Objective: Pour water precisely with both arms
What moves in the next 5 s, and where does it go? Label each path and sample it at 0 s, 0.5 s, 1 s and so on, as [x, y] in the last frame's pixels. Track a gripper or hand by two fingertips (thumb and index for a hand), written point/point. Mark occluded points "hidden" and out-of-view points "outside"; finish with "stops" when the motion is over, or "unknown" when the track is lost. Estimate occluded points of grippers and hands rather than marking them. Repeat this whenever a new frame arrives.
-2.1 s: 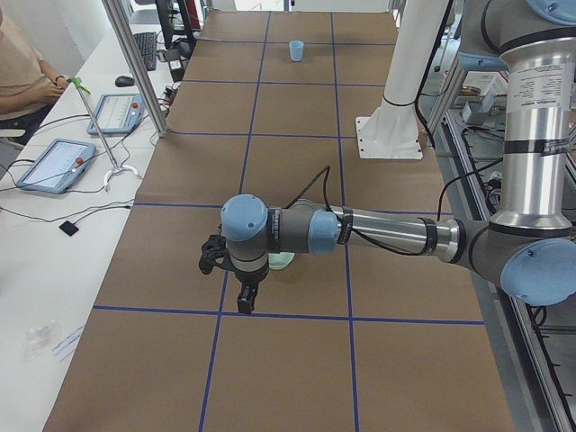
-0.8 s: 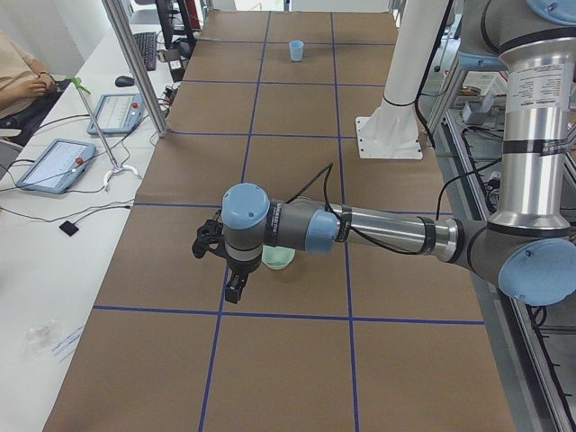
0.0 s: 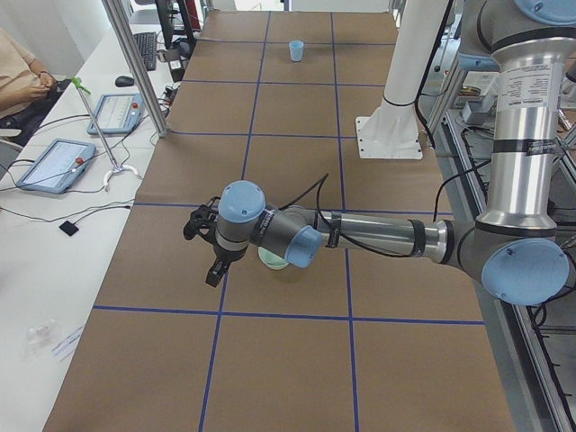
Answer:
light green bowl: [276, 257] hidden hidden hidden hidden hidden hidden hidden [269, 136] [278, 128] [281, 127]
robot's left gripper: [216, 281]/[233, 254] [230, 286]/[242, 260] [246, 281]/[254, 256] [264, 285]/[273, 261] [271, 281]/[278, 264] [275, 261]/[275, 260] [263, 224]/[264, 224] [257, 179]/[257, 179] [271, 142]/[271, 142] [279, 135]/[279, 134] [276, 136]/[277, 130]

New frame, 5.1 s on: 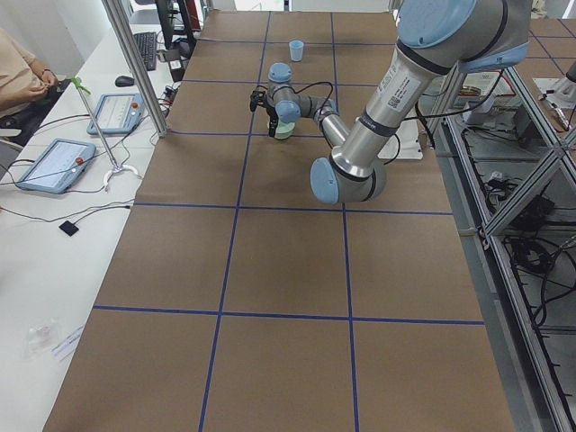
robot's left gripper: [272, 137]/[274, 125] [261, 137]/[267, 121] [250, 170]/[262, 153] [225, 220]/[244, 202] [223, 249]/[243, 228] [231, 269]/[249, 246] [232, 274]/[249, 250] stops
robot's right gripper: [286, 7]/outside [283, 5]/outside [281, 8]/[283, 2] [288, 15]/[291, 10] [290, 21]/[297, 15] [292, 33]/[301, 25] [297, 42]/[306, 33] [298, 52]/[308, 44] [297, 56]/[308, 47] [295, 57]/[306, 49] [292, 54]/[303, 46]

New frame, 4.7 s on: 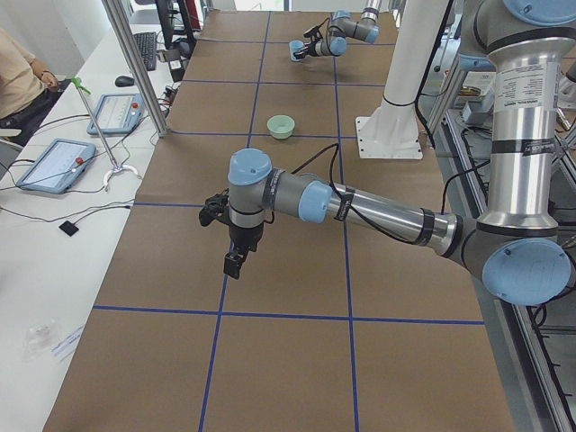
light blue cup: [296, 50] [296, 49] [297, 48] [296, 46] [292, 43] [280, 48] [267, 53] [268, 64] [277, 78] [280, 85] [283, 92]
hand on the left: outside outside outside outside [29, 31]/[30, 27] [26, 31]/[25, 27] [23, 31]/[21, 27] [31, 50]/[32, 49] [47, 81]/[52, 86] stops
robot's left gripper: [235, 277]/[252, 252] [235, 277]/[252, 253] [235, 277]/[252, 253] [235, 277]/[252, 253] [242, 285]/[254, 258] [251, 302]/[258, 270] [251, 311]/[259, 277] [252, 312]/[260, 278] stops
robot's right gripper: [294, 56]/[305, 48] [291, 52]/[302, 44] [291, 50]/[302, 43] [291, 49]/[300, 43] [285, 45]/[293, 39] [269, 49]/[277, 43] [260, 54]/[266, 46] [262, 72]/[261, 62] [277, 86]/[270, 78] [287, 97]/[276, 90] [289, 105]/[278, 98]

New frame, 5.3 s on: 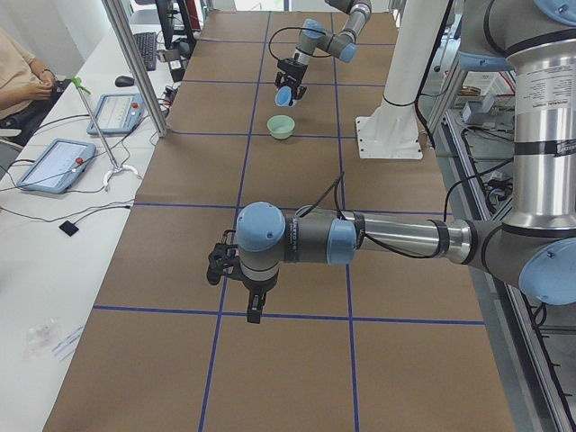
light blue cup: [284, 96] [284, 97] [283, 98] [282, 99] [282, 102] [282, 104] [283, 105] [284, 106] [284, 106] [273, 99] [261, 91]
robot's left gripper: [256, 316]/[263, 282] [258, 318]/[265, 283] [259, 319]/[265, 284] [259, 320]/[265, 286] [259, 321]/[265, 286] [259, 322]/[265, 287] [259, 322]/[265, 287] [259, 322]/[265, 287] [259, 323]/[265, 288] [260, 326]/[265, 290] [261, 331]/[266, 296]
robot's right gripper: [289, 107]/[278, 100] [289, 108]/[278, 100] [290, 108]/[278, 100] [288, 111]/[277, 103] [288, 115]/[277, 106] [289, 114]/[278, 106] [290, 114]/[279, 106] [292, 114]/[280, 106] [291, 115]/[279, 107] [281, 114]/[271, 106] [262, 101]/[256, 93]

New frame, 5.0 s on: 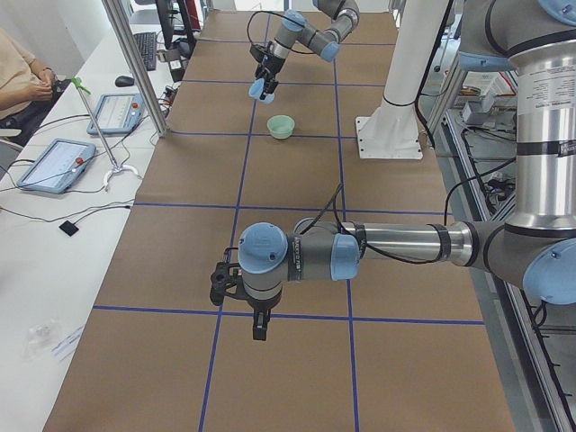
light blue cup: [261, 91] [255, 76] [249, 61] [247, 50] [261, 55] [267, 58] stops
robot's left gripper: [261, 331]/[266, 296] [258, 328]/[264, 292] [256, 325]/[263, 290] [255, 323]/[262, 288] [253, 321]/[260, 287] [254, 321]/[261, 287] [256, 322]/[263, 287] [257, 323]/[263, 288] [257, 323]/[264, 288] [255, 321]/[262, 286] [240, 300]/[249, 267]
robot's right gripper: [262, 102]/[256, 93] [240, 77]/[237, 69] [233, 62]/[233, 55] [243, 54]/[244, 47] [258, 60]/[258, 52] [265, 65]/[265, 57] [267, 65]/[266, 55] [266, 61]/[265, 51] [265, 55]/[264, 44] [259, 49]/[257, 39] [254, 39]/[251, 30]

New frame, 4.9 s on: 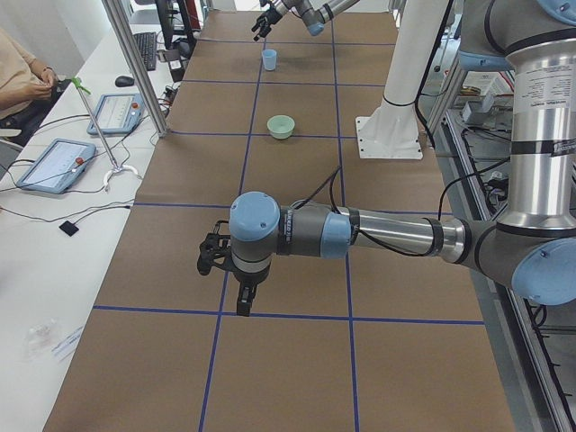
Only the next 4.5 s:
robot's left gripper: [245, 309]/[254, 275] [232, 265]/[243, 236] [230, 212]/[238, 187] [236, 173]/[242, 151] [259, 152]/[263, 134] [270, 140]/[272, 124] [279, 140]/[279, 125] [279, 141]/[279, 127] [280, 142]/[280, 131] [280, 134]/[280, 133]
robot's right gripper: [254, 42]/[252, 34] [257, 29]/[254, 21] [266, 19]/[261, 12] [275, 19]/[271, 12] [278, 16]/[274, 9] stops

